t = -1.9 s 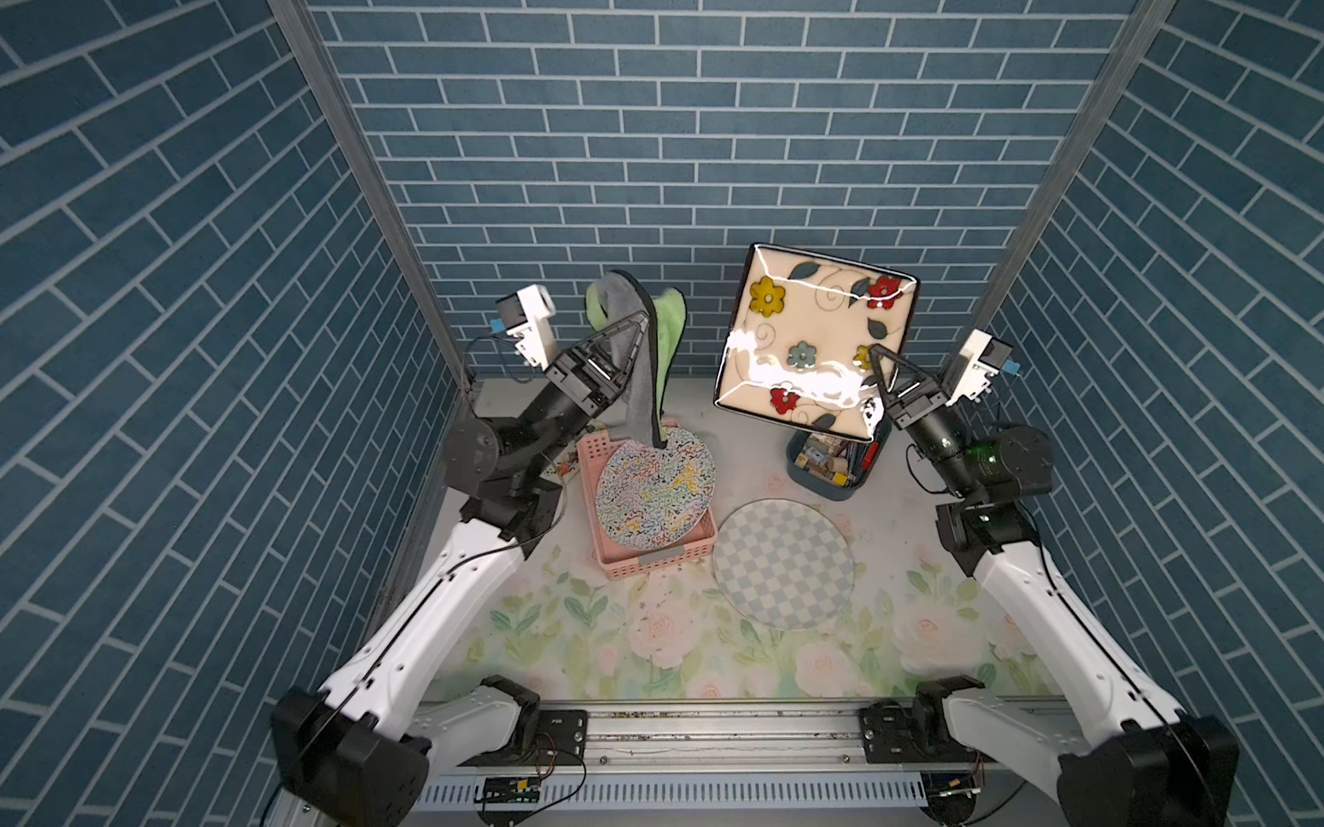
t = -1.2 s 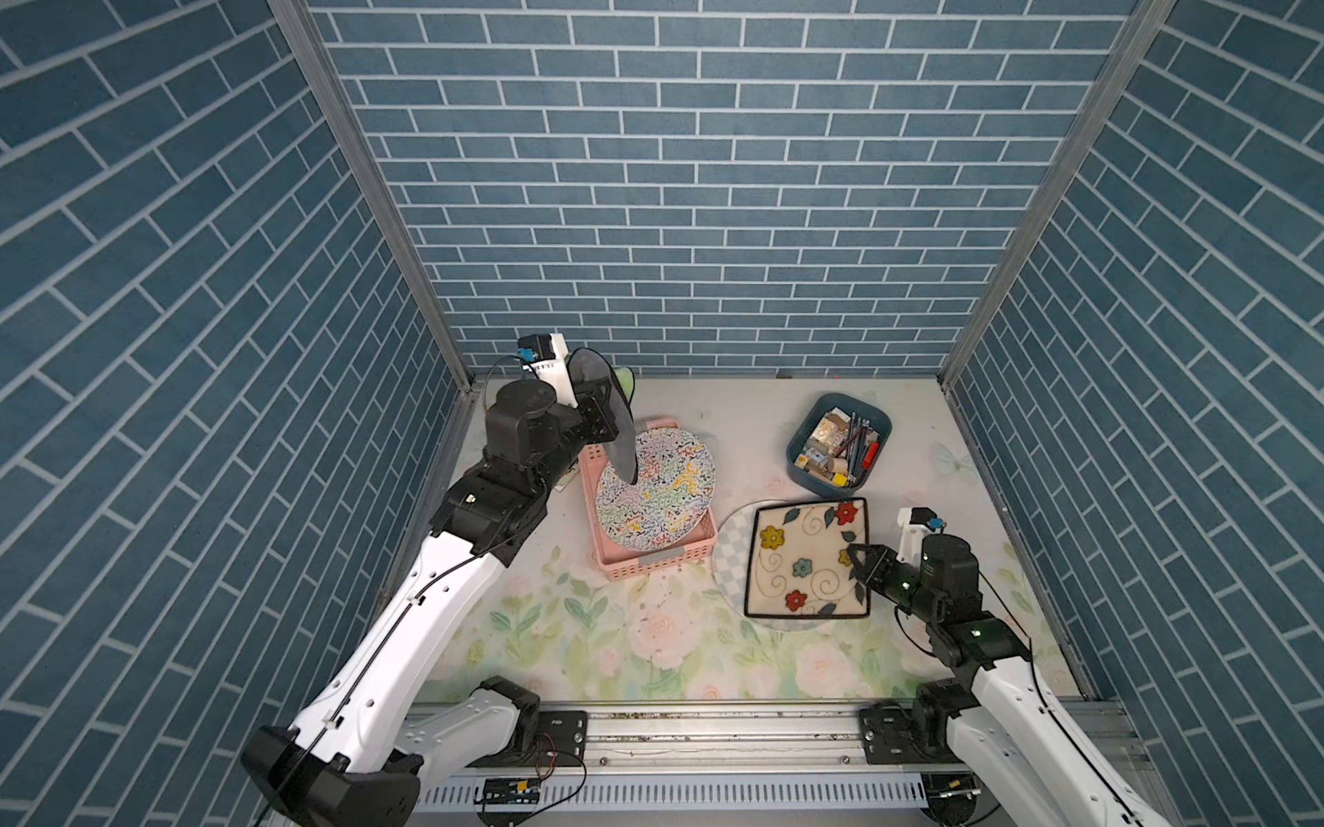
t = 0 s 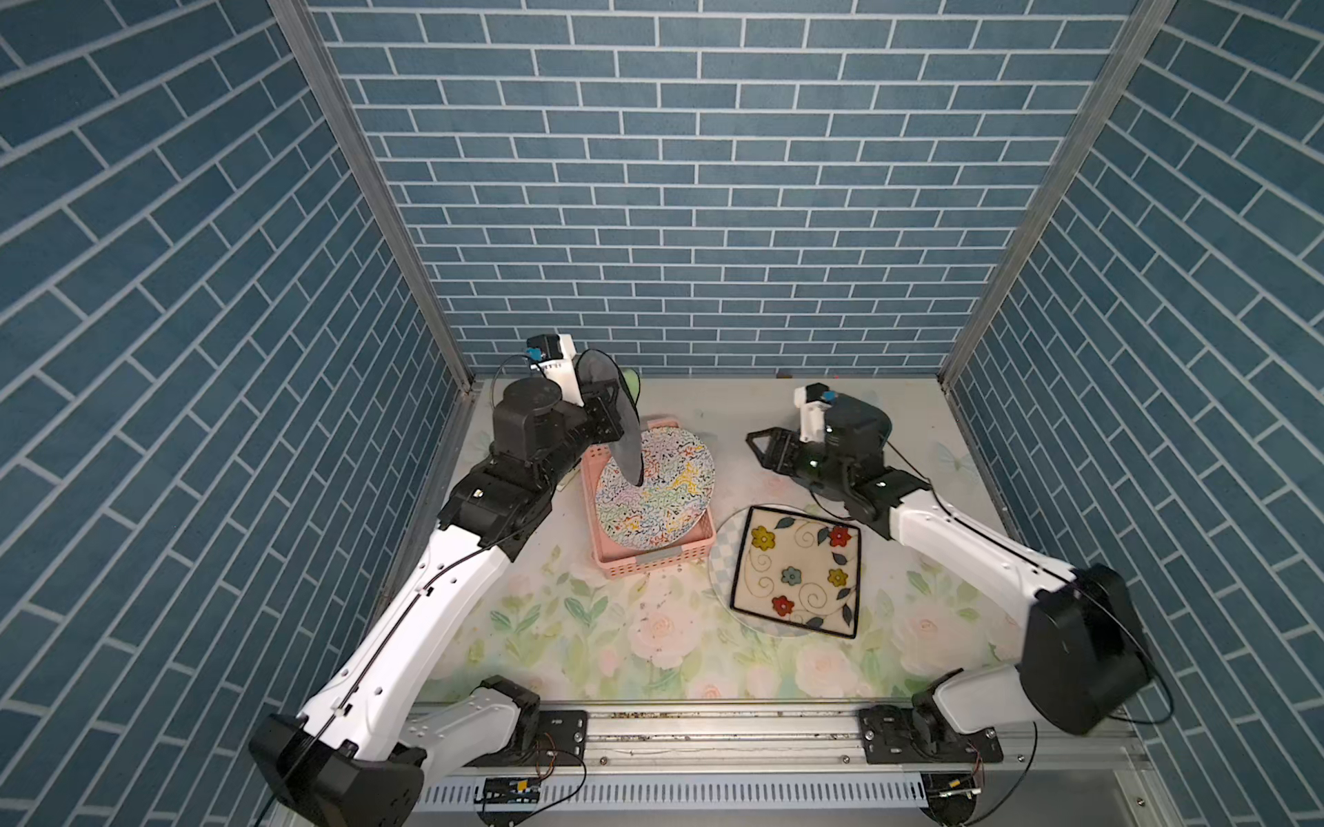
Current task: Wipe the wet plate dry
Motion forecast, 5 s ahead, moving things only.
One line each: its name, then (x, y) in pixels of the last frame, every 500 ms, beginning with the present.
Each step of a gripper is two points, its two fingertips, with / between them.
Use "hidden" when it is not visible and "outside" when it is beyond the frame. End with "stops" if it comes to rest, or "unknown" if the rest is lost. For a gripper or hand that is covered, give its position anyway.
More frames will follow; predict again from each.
round multicolored squiggle plate: (654, 488) (654, 488) (660, 474) (665, 461) (663, 477) (660, 474) (662, 462) (660, 413) (670, 391) (652, 424) (689, 402)
green and gray cloth: (612, 411) (619, 422) (624, 429) (630, 435) (629, 436) (631, 436) (631, 436) (661, 431) (639, 391) (662, 356) (686, 381)
pink plastic basket: (648, 498) (648, 498) (652, 485) (657, 471) (654, 487) stops
robot's left gripper: (612, 384)/(616, 383) (619, 394)/(622, 393) (621, 395)/(625, 394) (629, 406)/(632, 405) (630, 409)/(634, 409) (631, 409)/(635, 408) (631, 409)/(635, 408) (657, 415)/(660, 415) (645, 379)/(647, 378) (673, 340)/(676, 339) (676, 371)/(679, 371)
robot's right gripper: (749, 437)/(771, 443) (694, 455)/(710, 457) (689, 453)/(691, 454) (700, 426)/(702, 426) (697, 451)/(704, 452) (704, 452)/(709, 453) (701, 438)/(703, 438) (719, 388)/(720, 389) (724, 379)/(725, 380) (706, 401)/(707, 401) (742, 401)/(744, 402)

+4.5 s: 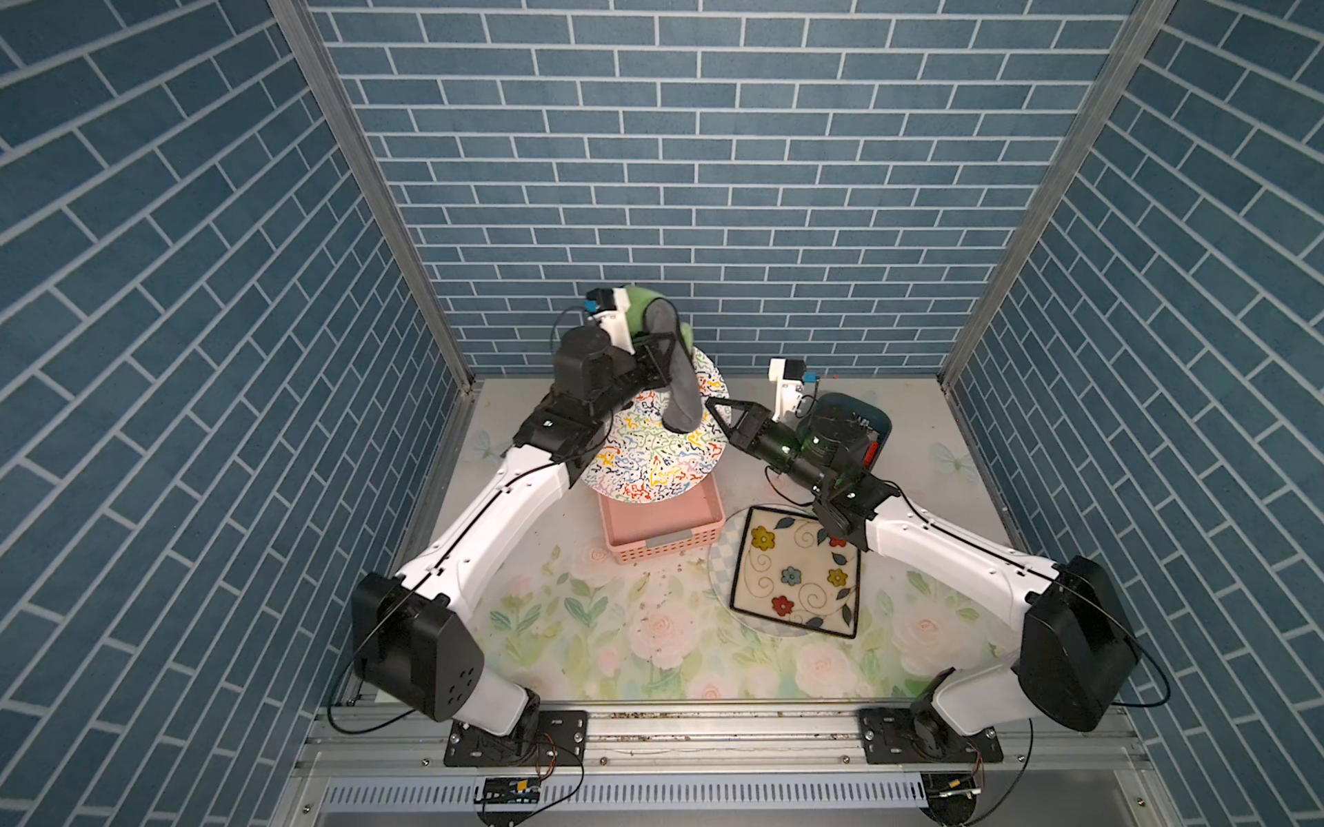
round multicolored squiggle plate: (652, 424) (689, 402) (726, 380) (769, 322) (739, 304) (688, 309) (675, 366) (699, 341) (723, 288) (699, 322) (678, 353)
green and gray cloth: (662, 356) (686, 381) (710, 407) (639, 378) (667, 340) (699, 348) (658, 301) (668, 330) (697, 405) (697, 385) (682, 363)
robot's left gripper: (673, 340)/(676, 339) (676, 371)/(679, 371) (704, 404)/(706, 404) (623, 352)/(623, 351) (661, 311)/(657, 310) (710, 326)/(706, 325) (705, 294)/(700, 293) (669, 271)/(664, 271) (679, 378)/(678, 377) (644, 338)/(647, 337) (683, 356)/(686, 356)
robot's right gripper: (706, 401)/(707, 401) (742, 401)/(744, 402) (783, 371)/(784, 372) (875, 317)/(874, 317) (805, 328)/(803, 328) (822, 273)/(820, 273) (770, 322)/(767, 321) (759, 366)/(757, 365) (835, 281)/(834, 281) (772, 327)/(773, 327) (755, 343)/(757, 343)

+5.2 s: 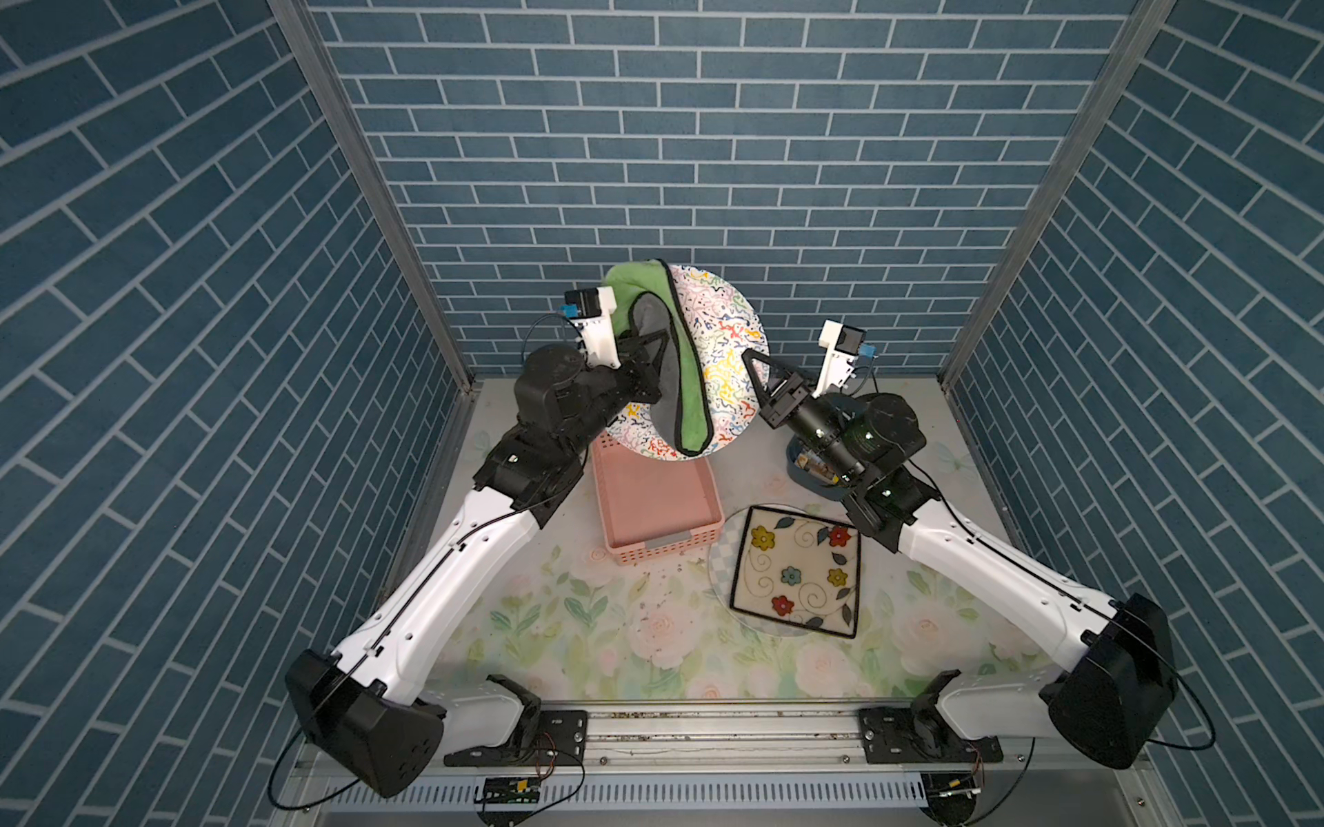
round multicolored squiggle plate: (674, 362) (687, 376) (681, 395) (765, 323) (773, 283) (739, 259) (719, 320) (693, 347) (731, 313) (789, 353) (798, 493)
green and gray cloth: (660, 351) (683, 343) (726, 376) (663, 374) (663, 337) (716, 354) (650, 276) (660, 287) (715, 358) (587, 359) (561, 403)
robot's left gripper: (666, 336)/(669, 336) (684, 324)/(688, 324) (732, 353)/(735, 353) (620, 379)/(623, 378) (659, 304)/(656, 303) (716, 333)/(713, 332) (653, 257)/(649, 257) (666, 265)/(664, 265) (725, 350)/(725, 350) (603, 335)/(607, 335) (564, 389)/(569, 388)
robot's right gripper: (744, 352)/(745, 352) (753, 363)/(755, 363) (747, 375)/(749, 375) (858, 319)/(858, 320) (821, 320)/(820, 320) (790, 270)/(787, 270) (780, 331)/(777, 331) (776, 340)/(775, 339) (802, 308)/(800, 308) (874, 349)/(874, 350) (861, 487)/(863, 488)

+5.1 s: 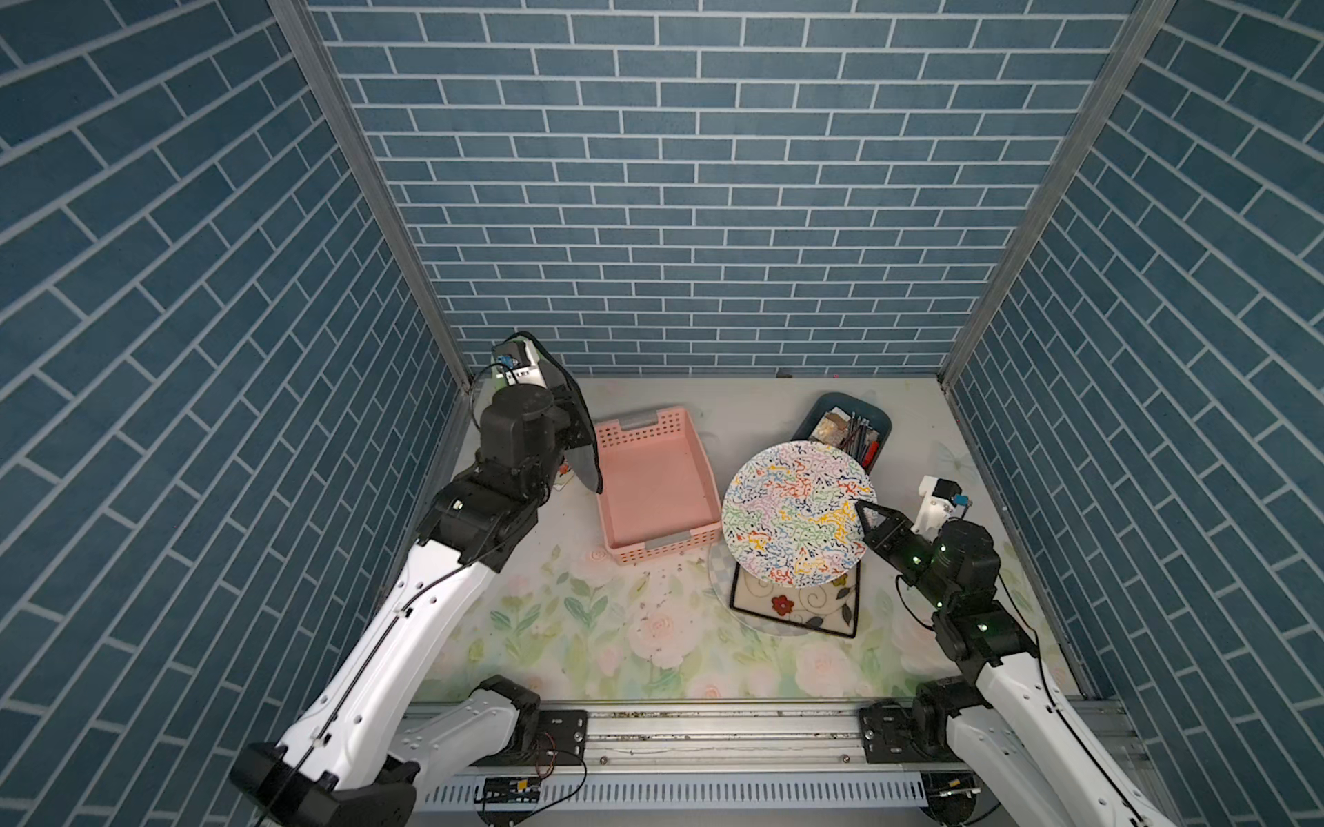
round multicolored squiggle plate: (799, 513) (798, 529) (808, 528) (794, 559) stops
green and gray cloth: (561, 409) (565, 438) (568, 444) (571, 442) (565, 432) (554, 427) (556, 456) stops
robot's left gripper: (560, 391)/(565, 389) (565, 416)/(568, 415) (569, 423)/(572, 421) (575, 420)/(578, 419) (569, 417)/(573, 416) (539, 370)/(543, 368) (529, 441)/(577, 424) (492, 470)/(545, 451) (468, 512)/(521, 489) (479, 511)/(532, 494) (487, 486)/(539, 475)
robot's right gripper: (857, 503)/(859, 504) (855, 523)/(856, 524) (867, 520)/(868, 522) (849, 553)/(851, 555) (851, 566)/(871, 580) (873, 486)/(909, 509) (865, 483)/(902, 503) (918, 485)/(970, 515) (904, 491)/(958, 511) (887, 485)/(942, 494) (887, 482)/(941, 491)

